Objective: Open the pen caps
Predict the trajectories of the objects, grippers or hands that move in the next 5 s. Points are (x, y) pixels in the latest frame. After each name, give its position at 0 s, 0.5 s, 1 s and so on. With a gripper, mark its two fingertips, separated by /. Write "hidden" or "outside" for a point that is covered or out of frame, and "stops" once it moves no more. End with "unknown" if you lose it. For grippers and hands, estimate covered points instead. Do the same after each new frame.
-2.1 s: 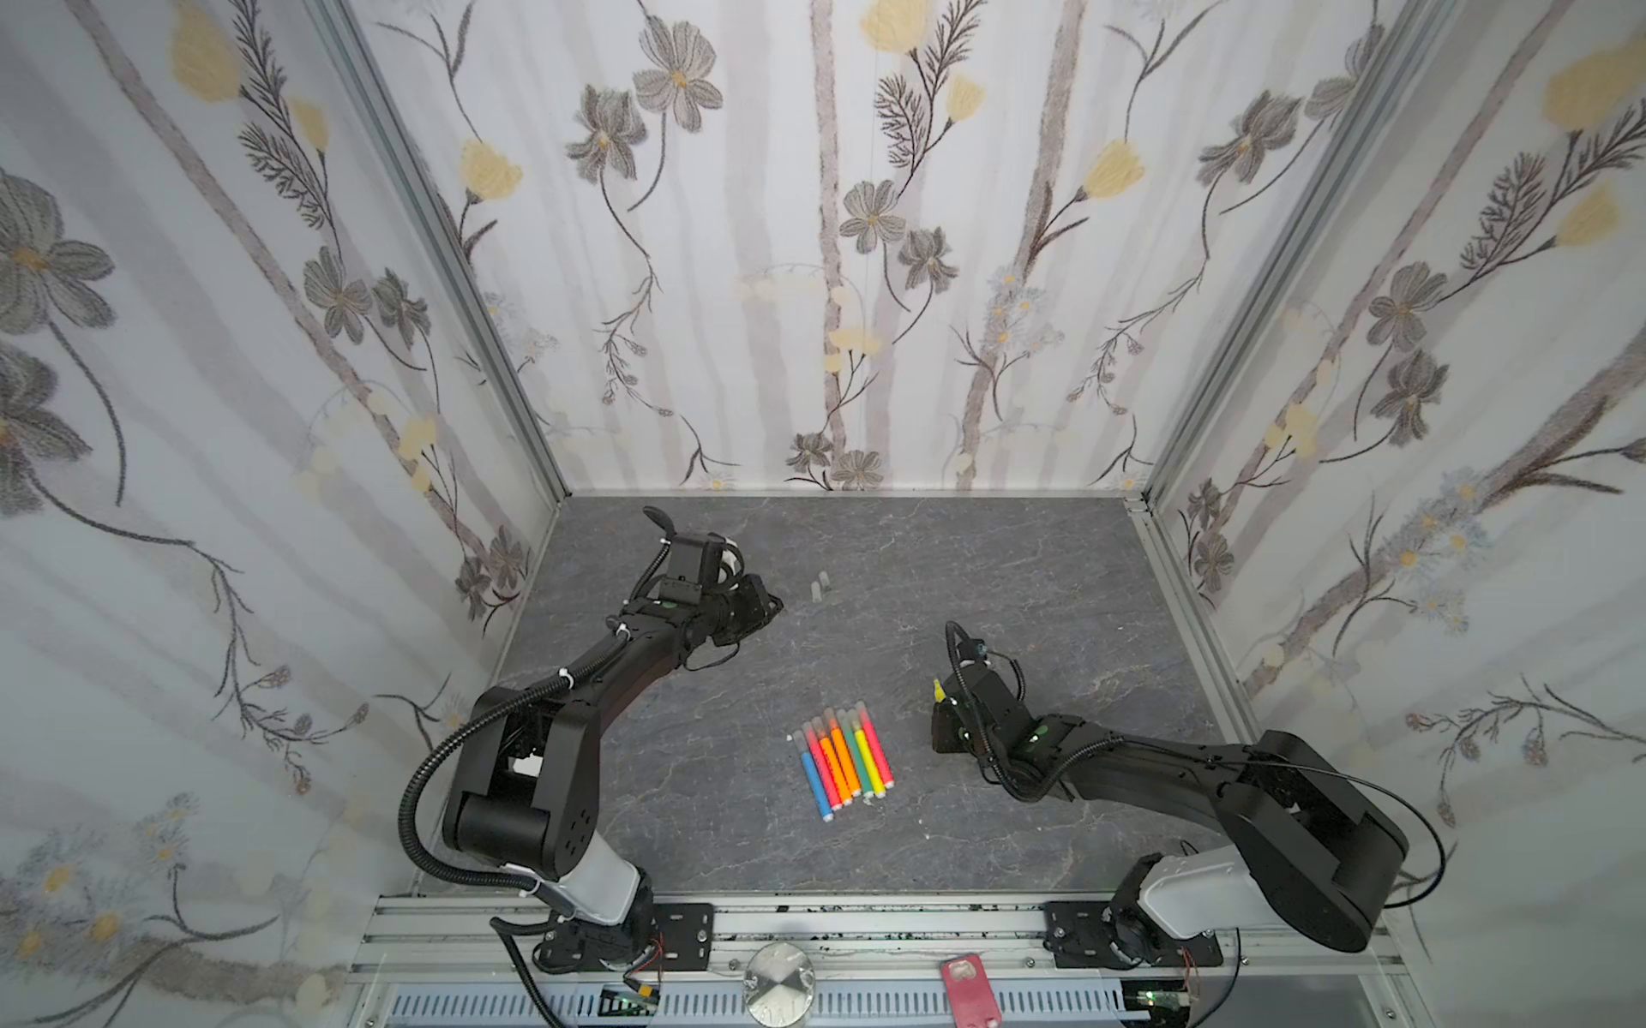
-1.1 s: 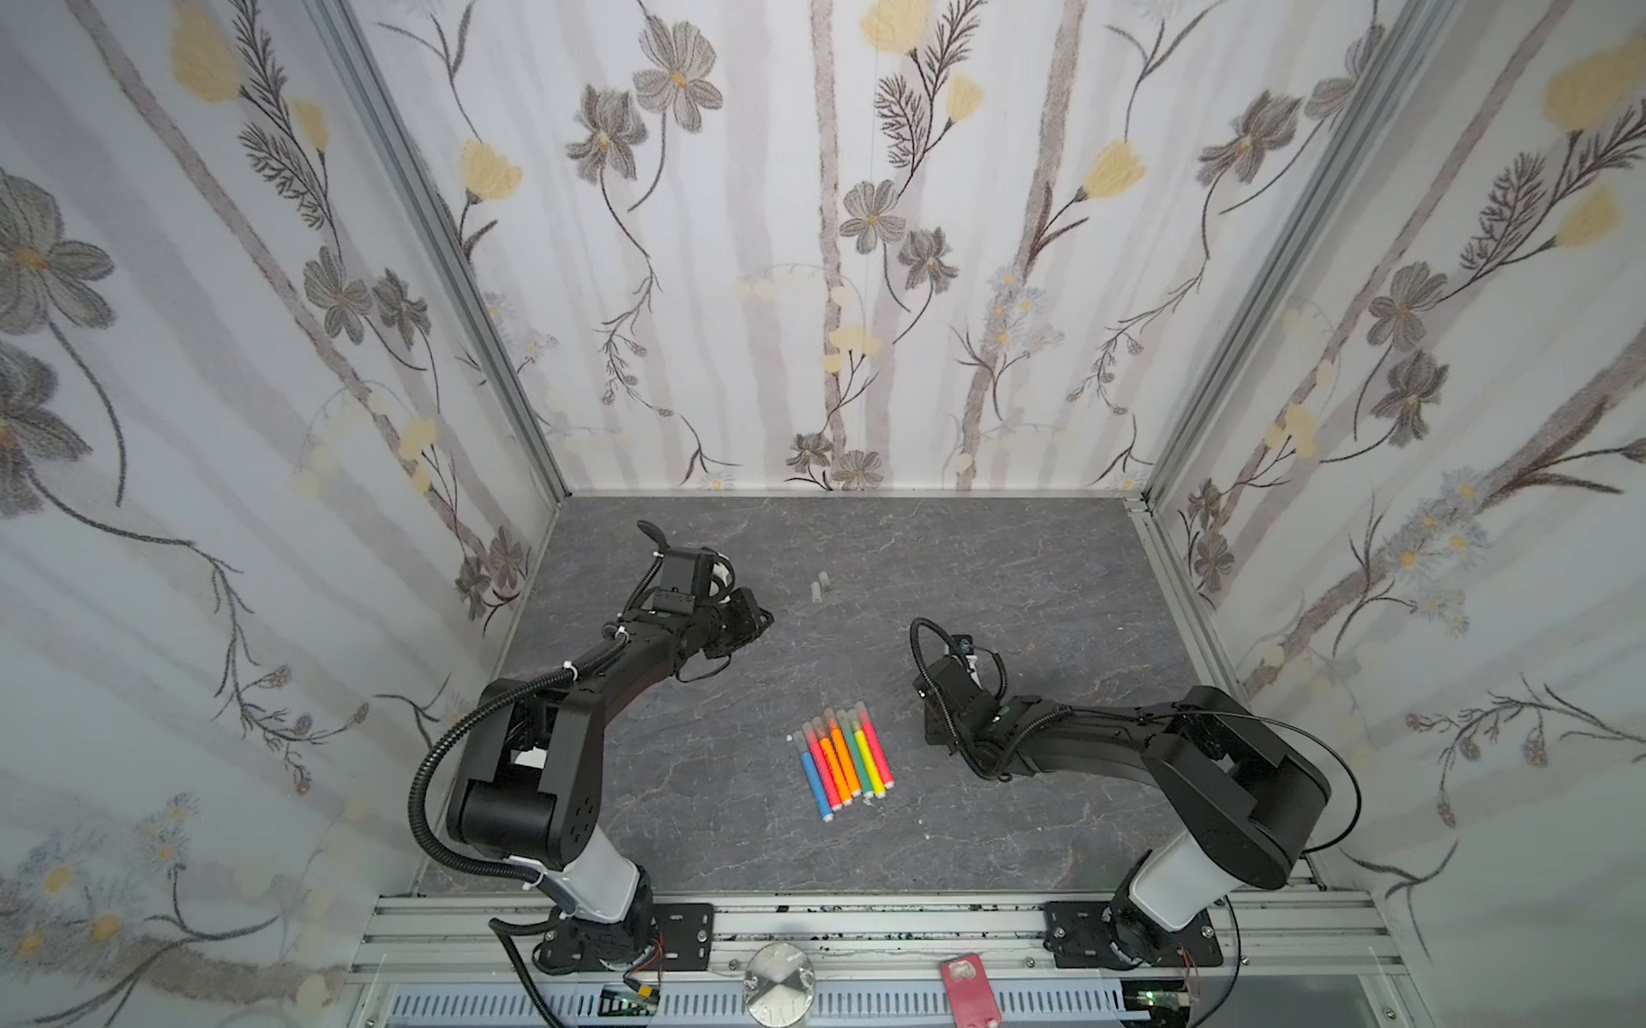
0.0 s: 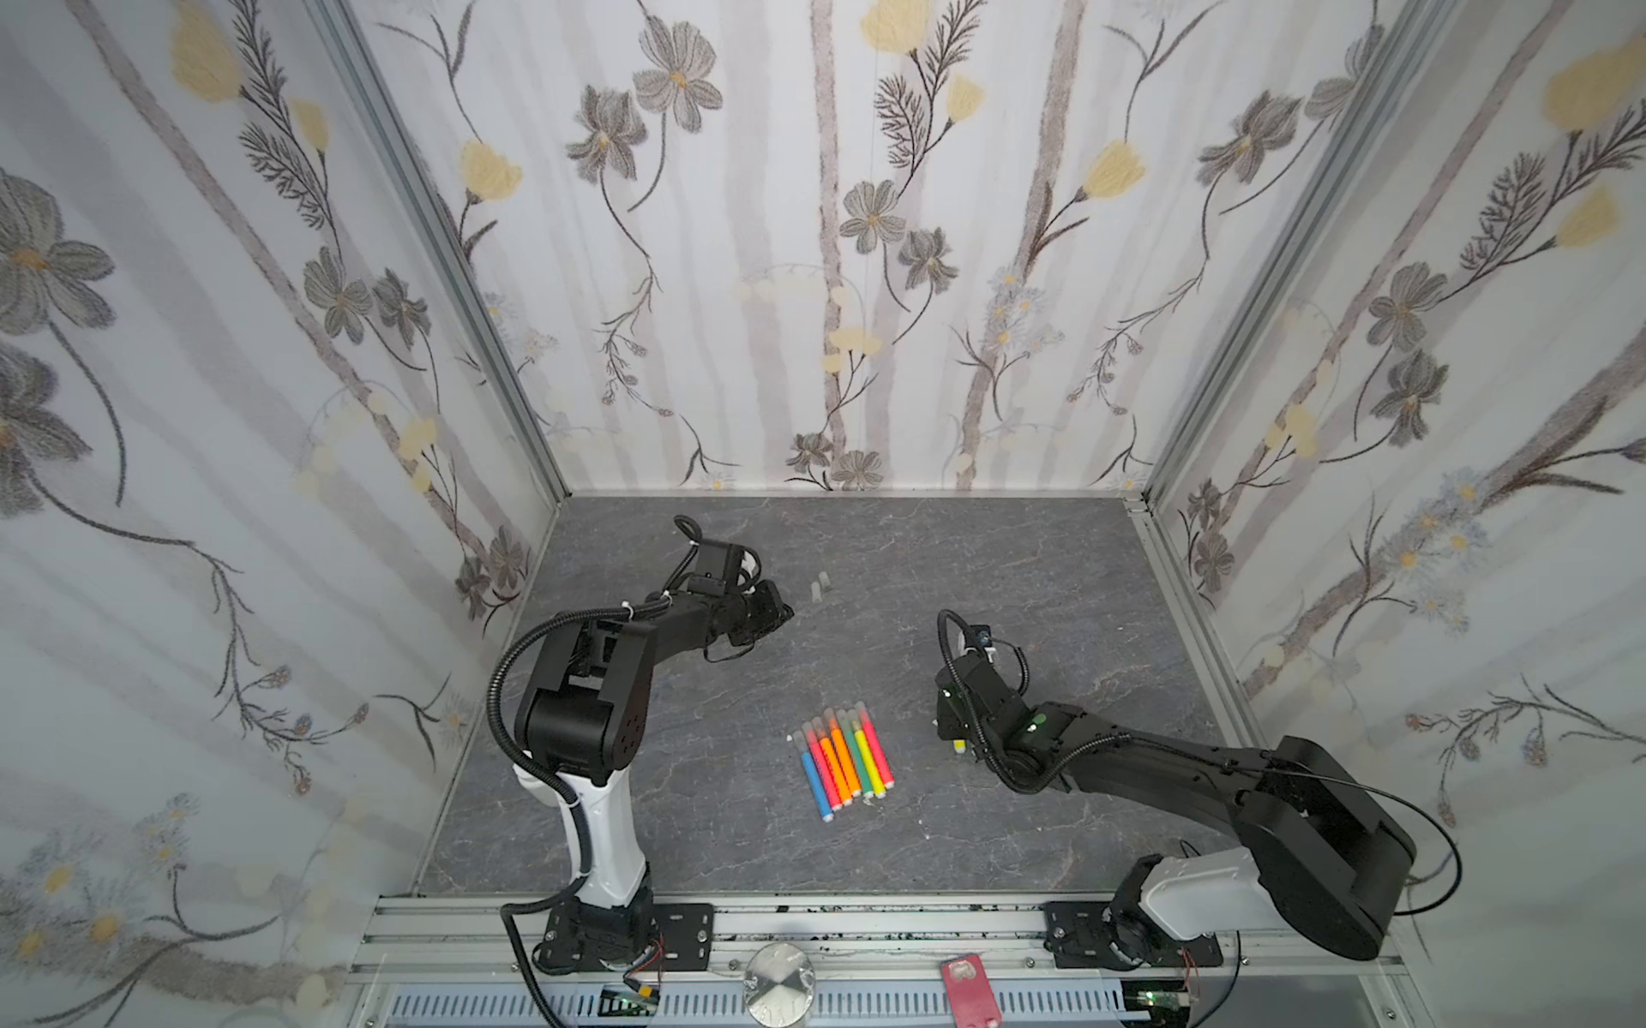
pink highlighter pen: (877, 748) (877, 748) (877, 748) (877, 748) (877, 748) (877, 748) (879, 748) (886, 741) (896, 730) (902, 702) (900, 693)
translucent pen cap: (862, 712) (862, 712) (862, 712) (862, 712) (862, 712) hidden hidden hidden (882, 691) (887, 664) (887, 657)
left gripper: (792, 612)/(792, 617) (802, 599)/(802, 604) (808, 590)/(808, 596) (804, 583)/(804, 593) (787, 583)/(784, 592) (771, 619)/(765, 630) (766, 628)/(761, 640) (775, 625)/(770, 637) (789, 623)/(784, 633) (850, 639)/(845, 649) (888, 644)/(883, 655)
right gripper: (944, 712)/(962, 709) (949, 709)/(967, 707) (949, 712)/(966, 709) (939, 713)/(957, 710) (898, 721)/(916, 718) (871, 738)/(889, 732) (870, 746)/(885, 741) (878, 742)/(891, 737) (888, 732)/(901, 727) (896, 701)/(909, 695) (889, 686)/(904, 681)

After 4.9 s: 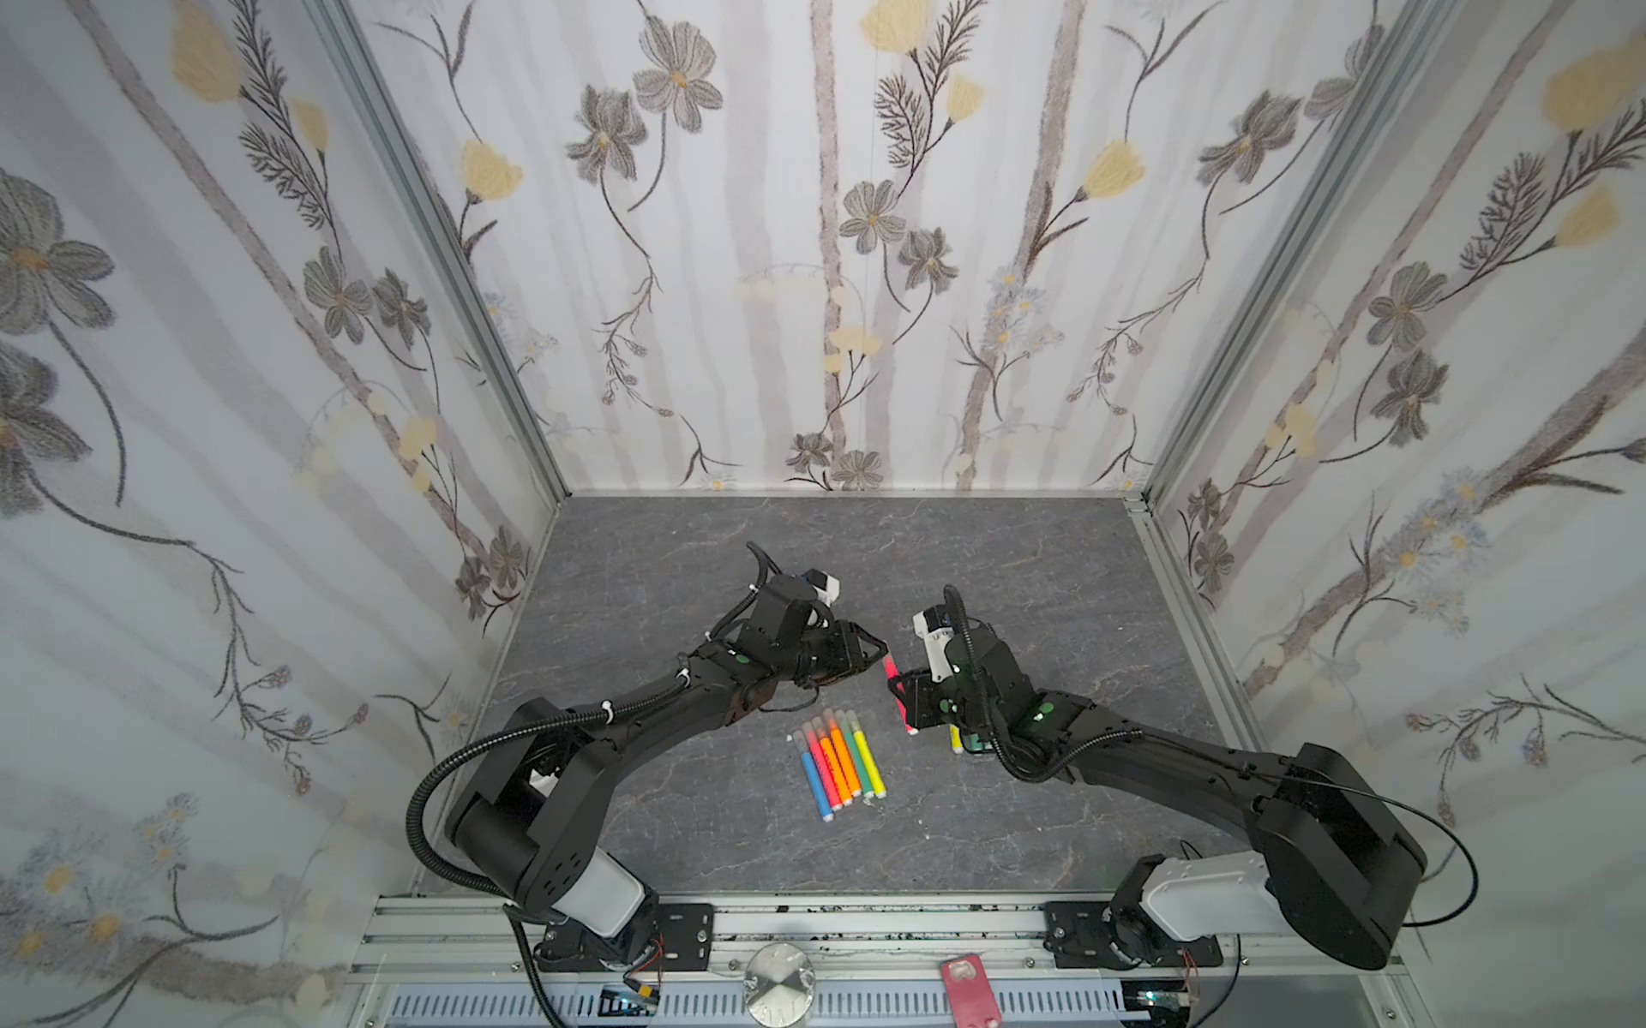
pink highlighter pen: (900, 694) (898, 691) (898, 691) (900, 691) (905, 692) (910, 694) (910, 691) (913, 691) (910, 689) (918, 702) (939, 717)
left gripper: (887, 645)/(882, 655) (892, 640)/(887, 653) (892, 642)/(890, 650) (897, 642)/(892, 650) (900, 642)/(895, 650) (903, 642)/(898, 650) (903, 640)/(898, 648) (903, 637)/(900, 645) (905, 635)/(903, 642) (887, 594)/(885, 599) (818, 589)/(818, 594)
right gripper: (890, 686)/(905, 681) (885, 684)/(900, 678) (885, 684)/(900, 678) (887, 684)/(902, 678) (892, 684)/(907, 677) (898, 684)/(913, 676) (900, 681)/(913, 673) (900, 681)/(913, 673) (898, 676)/(913, 671) (910, 702)/(923, 694) (931, 717)/(944, 714)

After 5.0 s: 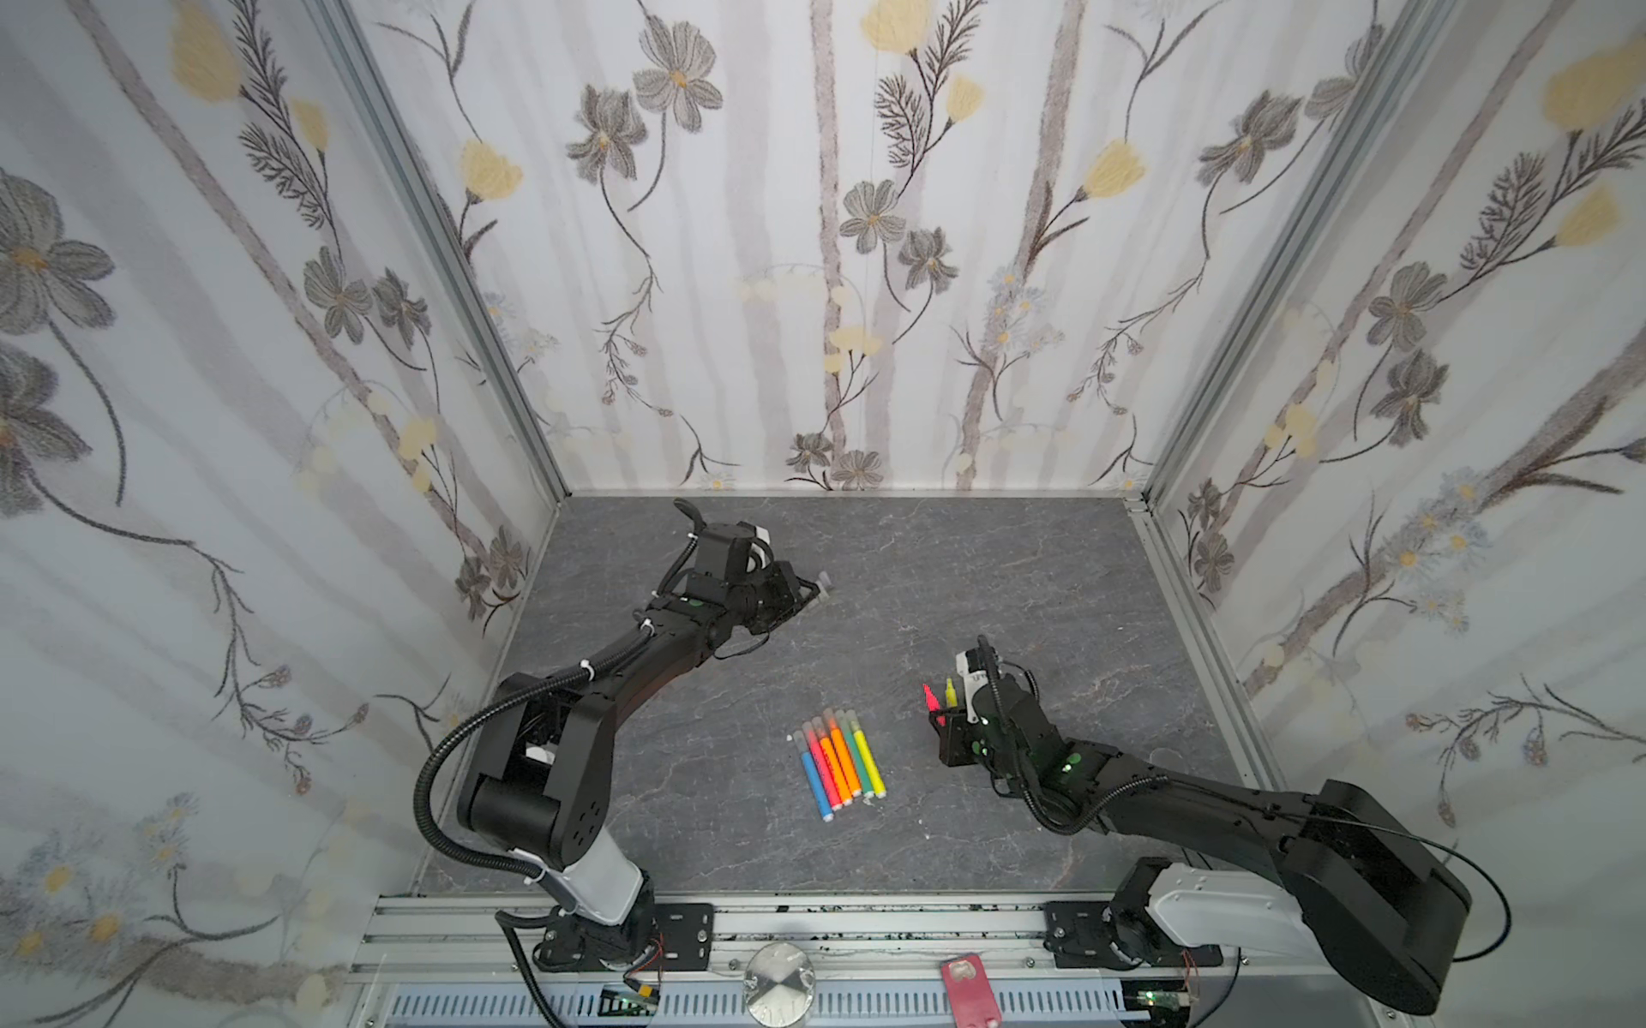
left gripper: (818, 589)/(818, 594) (769, 617)/(769, 622) (764, 619)/(764, 625) (764, 619)/(764, 625) (772, 612)/(772, 618) (782, 606)/(782, 611) (800, 599)/(800, 605) (802, 586)/(802, 594) (802, 586)/(802, 596) (795, 578)/(792, 589) (764, 589)/(761, 599)
right gripper: (931, 717)/(944, 714) (929, 717)/(941, 714) (931, 720)/(944, 717) (934, 720)/(946, 717) (932, 720)/(948, 717) (931, 718)/(949, 716) (931, 710)/(949, 707) (934, 712)/(952, 710) (936, 714)/(954, 712) (929, 717)/(946, 714) (877, 730)/(895, 725)

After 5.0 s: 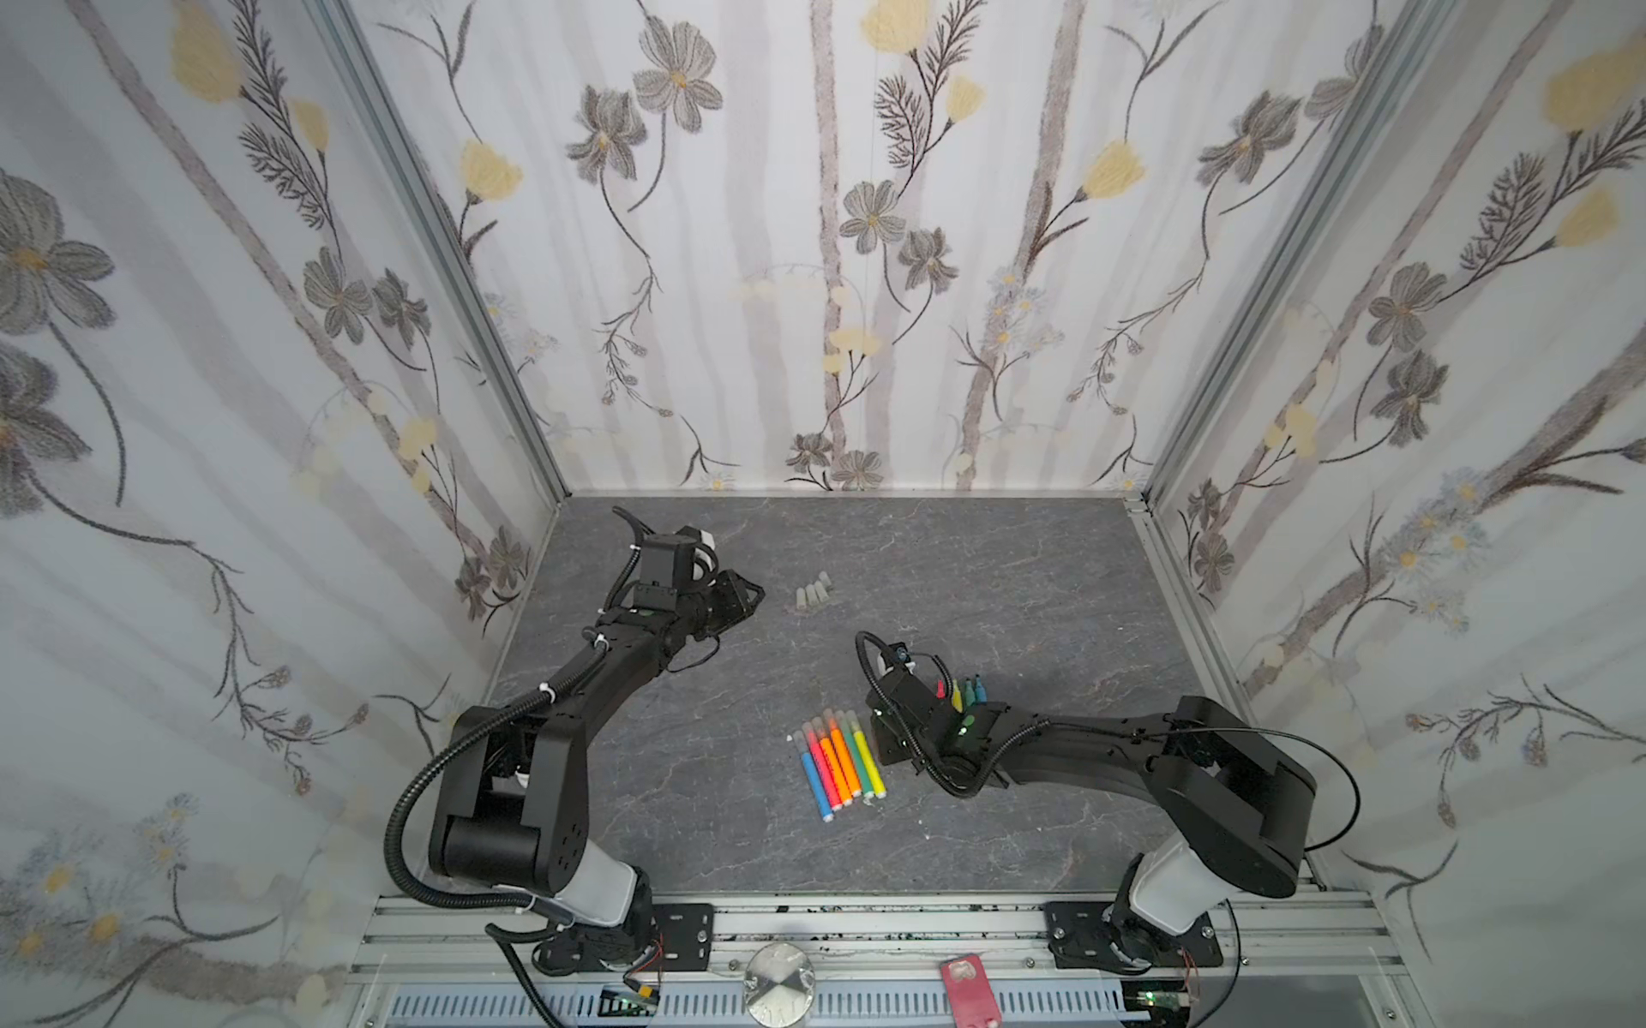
yellow highlighter pen: (867, 756) (867, 756) (869, 757) (874, 758) (888, 751) (899, 718) (895, 699) stops
translucent pen cap: (851, 720) (851, 720) hidden hidden hidden (884, 680) (882, 663) (882, 660) stops
left gripper: (764, 589)/(761, 599) (755, 614)/(752, 625) (751, 625)/(748, 635) (754, 623)/(751, 634) (784, 622)/(781, 632) (854, 644)/(849, 654) (892, 653)/(887, 663) (895, 650)/(887, 660) stops
right gripper: (877, 730)/(895, 725) (866, 743)/(884, 738) (863, 750)/(879, 745) (866, 753)/(878, 747) (877, 743)/(891, 738) (889, 710)/(904, 705) (885, 689)/(900, 684) stops

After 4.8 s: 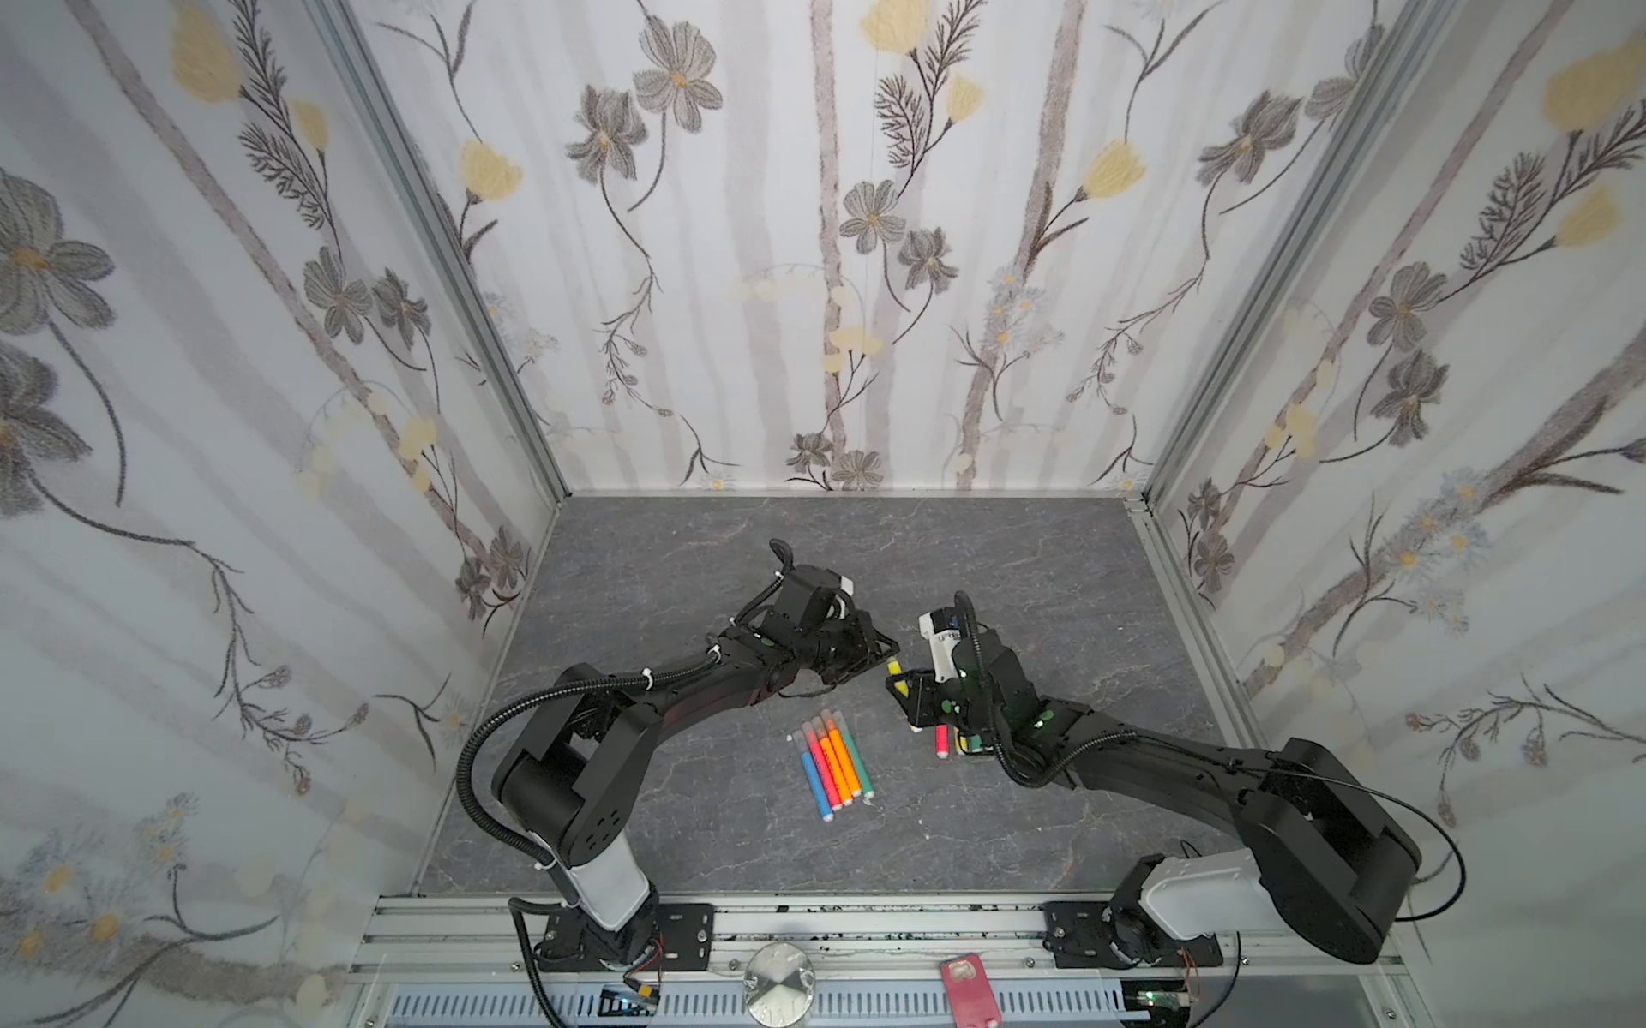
yellow highlighter pen: (903, 691) (903, 689) (908, 706) hidden hidden hidden hidden (934, 727) stops
left gripper: (898, 642)/(895, 650) (895, 640)/(892, 648) (849, 609)/(846, 615) (795, 611)/(793, 616) (750, 626)/(748, 631) (747, 630)/(746, 635) (749, 633)/(747, 638) (759, 624)/(758, 629) (776, 608)/(776, 613) (787, 602)/(786, 608) (792, 596)/(790, 605)
right gripper: (892, 684)/(908, 676) (890, 681)/(905, 673) (898, 702)/(913, 695) (906, 714)/(921, 709) (917, 722)/(930, 720) (922, 726)/(936, 723) (922, 725)/(938, 722) (917, 712)/(935, 710) stops

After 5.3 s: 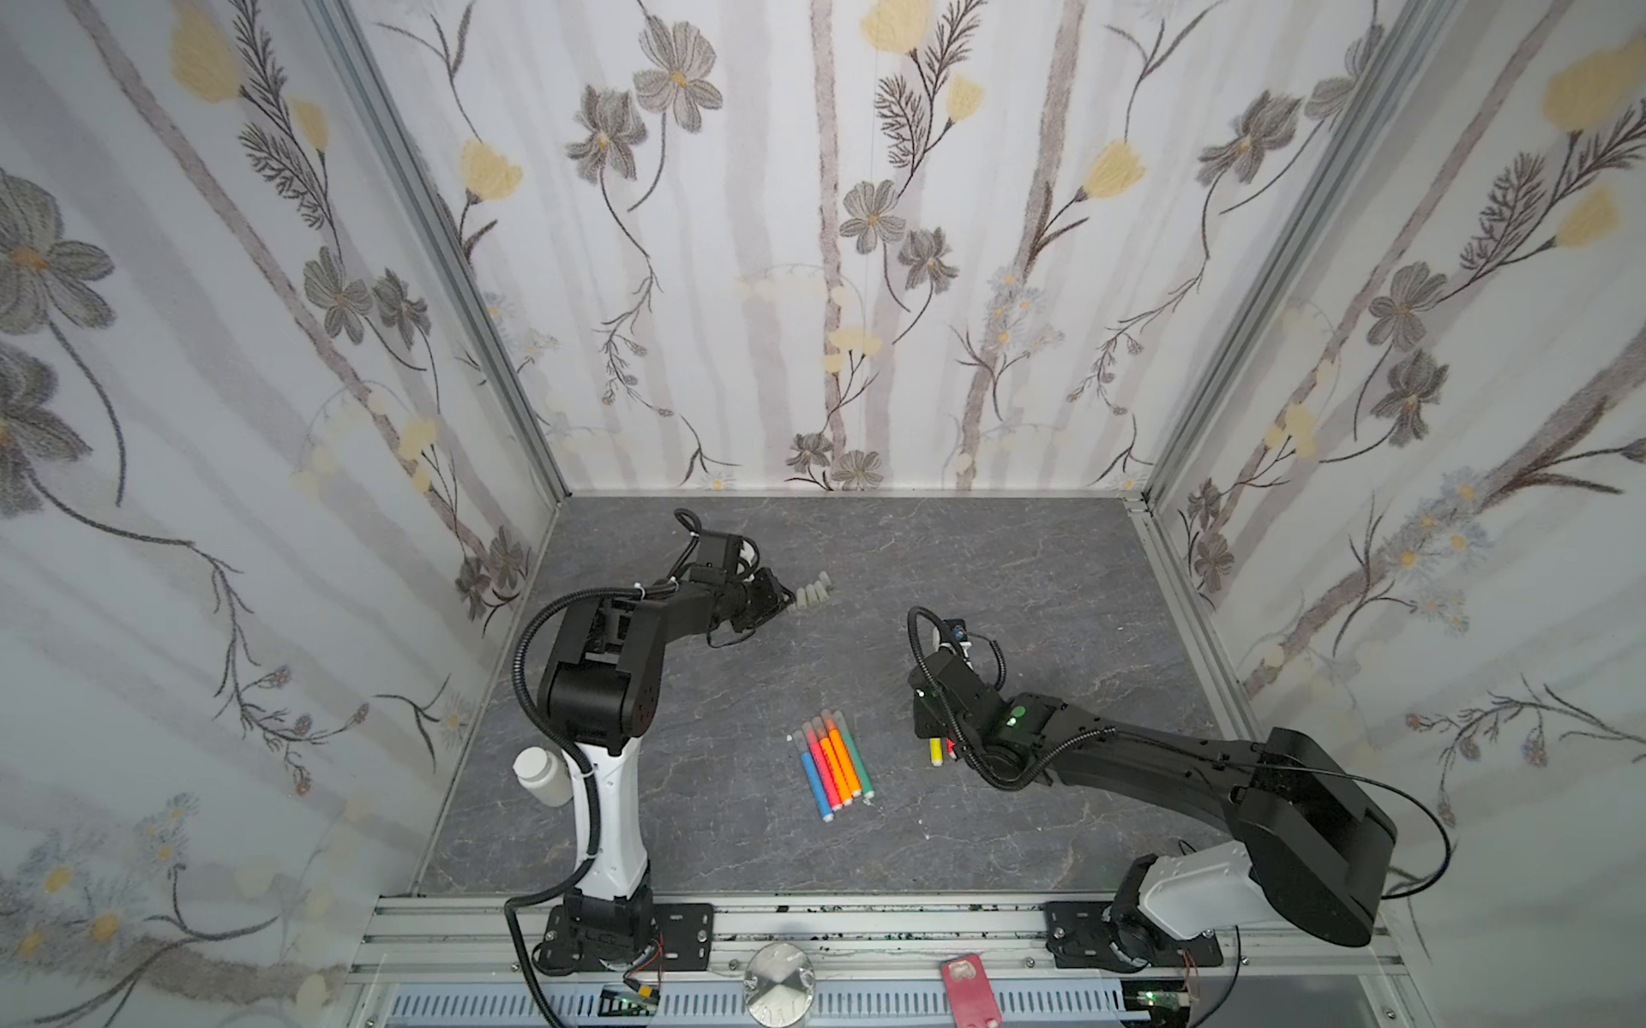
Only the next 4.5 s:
green highlighter pen: (854, 756) (854, 756) (854, 756) (854, 756) (858, 756) (872, 756) (872, 756) (873, 744) (875, 724) (876, 704)
left gripper: (795, 594)/(792, 604) (782, 583)/(779, 593) (765, 597)/(763, 607) (756, 619)/(753, 630) (754, 619)/(751, 630) (754, 619)/(751, 630) (758, 619)/(755, 630) (781, 625)/(778, 635) (818, 634)/(814, 645) (855, 644)/(850, 654)
right gripper: (916, 707)/(934, 704) (892, 718)/(910, 713) (859, 731)/(877, 726) (844, 742)/(862, 736) (848, 751)/(863, 746) (862, 753)/(874, 748) (863, 753)/(876, 748) (865, 741)/(878, 736) (866, 721)/(880, 715) (866, 702)/(881, 694)

